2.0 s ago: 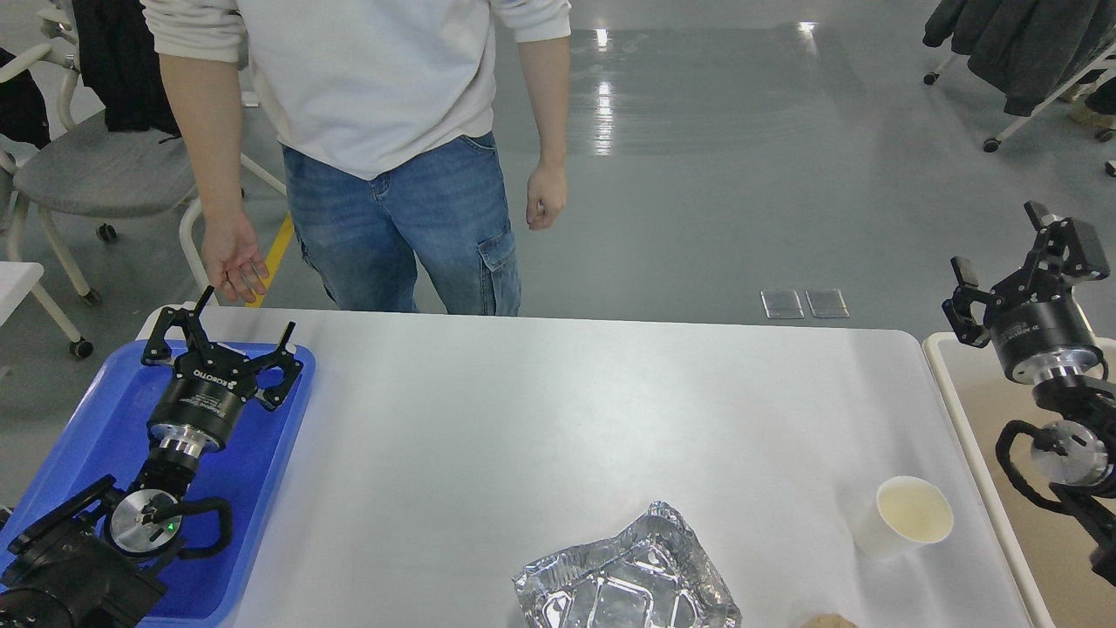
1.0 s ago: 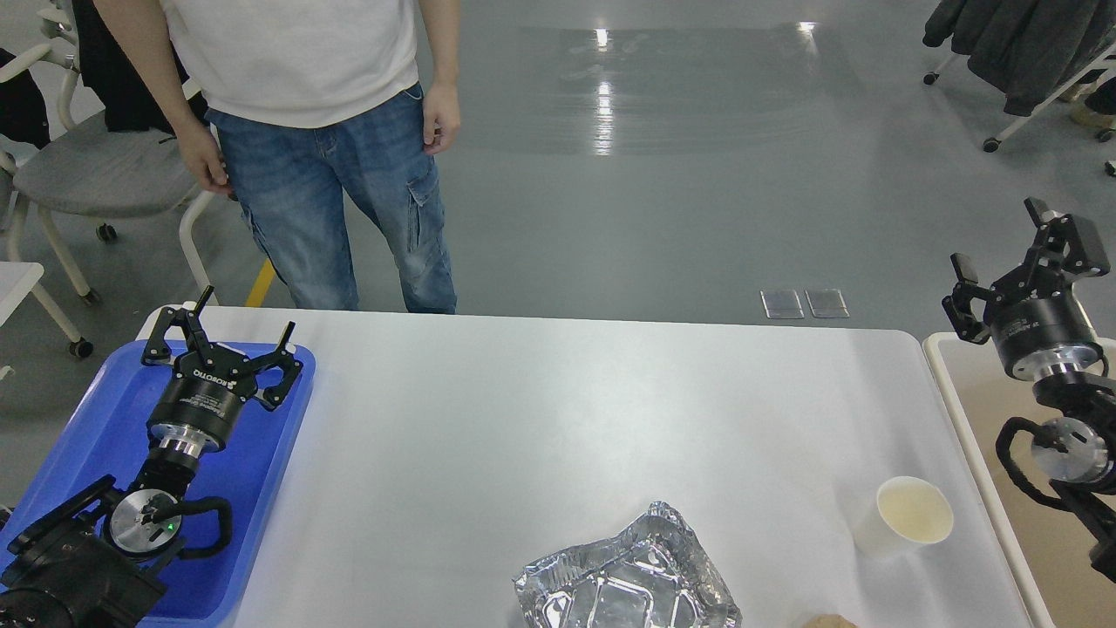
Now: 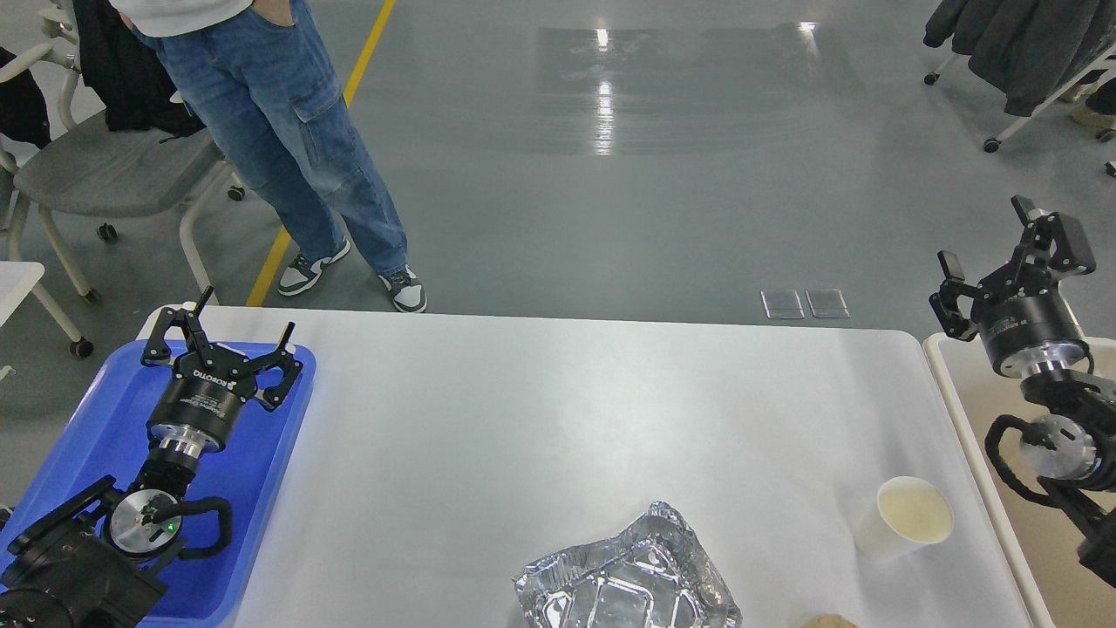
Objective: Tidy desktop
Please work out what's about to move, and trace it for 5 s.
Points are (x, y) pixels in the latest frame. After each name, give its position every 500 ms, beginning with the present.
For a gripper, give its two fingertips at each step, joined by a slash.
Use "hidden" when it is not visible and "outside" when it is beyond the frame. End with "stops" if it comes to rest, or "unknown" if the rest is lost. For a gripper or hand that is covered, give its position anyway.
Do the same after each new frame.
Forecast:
white paper cup: (903, 518) (903, 518) (903, 518) (903, 518) (903, 518) (903, 518) (903, 518) (903, 518) (904, 518) (910, 510) (910, 442)
robot's right gripper: (1030, 194)/(958, 243) (1057, 154)/(1006, 219) (960, 141)/(985, 196) (879, 237)/(945, 256) (892, 330)/(973, 338) (931, 415)/(1016, 420) (916, 494)/(993, 497) (901, 523)/(973, 525) (917, 516)/(931, 516) (922, 509)/(922, 509) (920, 437)/(920, 437)

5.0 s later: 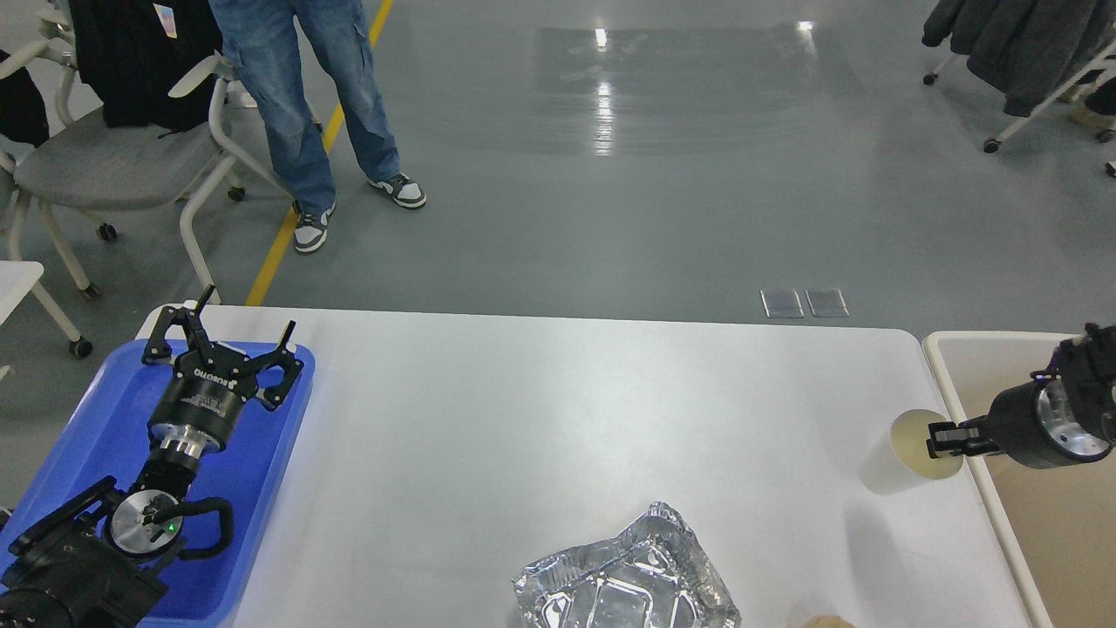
white paper cup: (912, 452) (888, 326) (904, 262) (1033, 231) hidden hidden (1114, 475) (1104, 488) hidden hidden hidden
robot's right gripper: (921, 445)/(921, 445) (900, 325)/(900, 325) (911, 258)/(911, 258) (1046, 215)/(1046, 215) outside outside outside (1113, 473)/outside (1110, 464)/outside outside outside

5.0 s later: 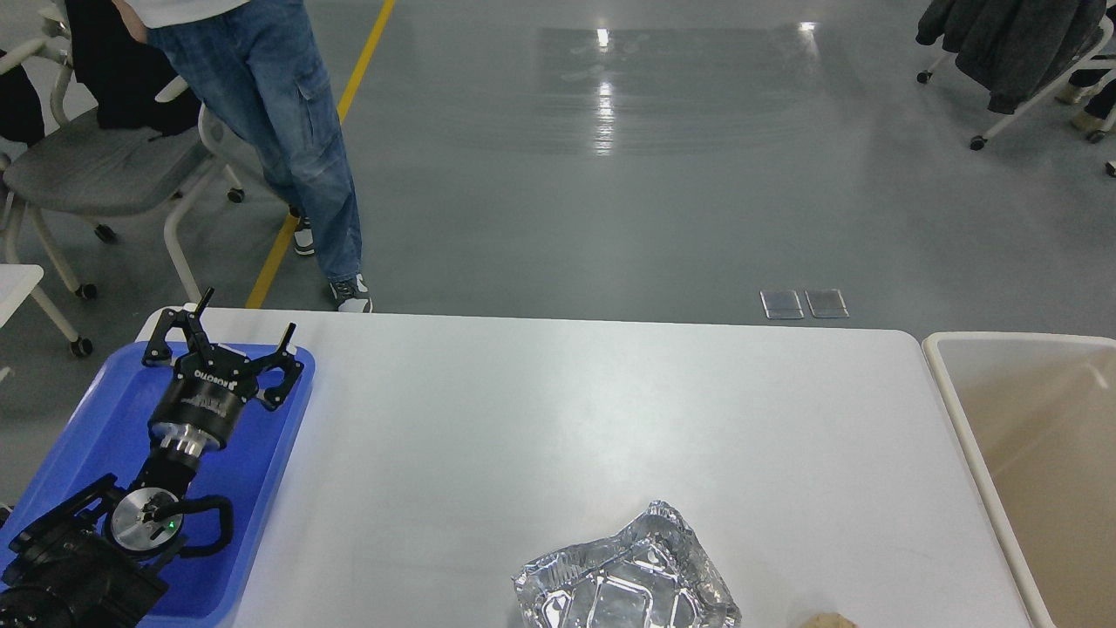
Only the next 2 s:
robot's right gripper: outside outside (909, 176)/(994, 194) (770, 272)/(855, 272) (793, 342)/(881, 342)

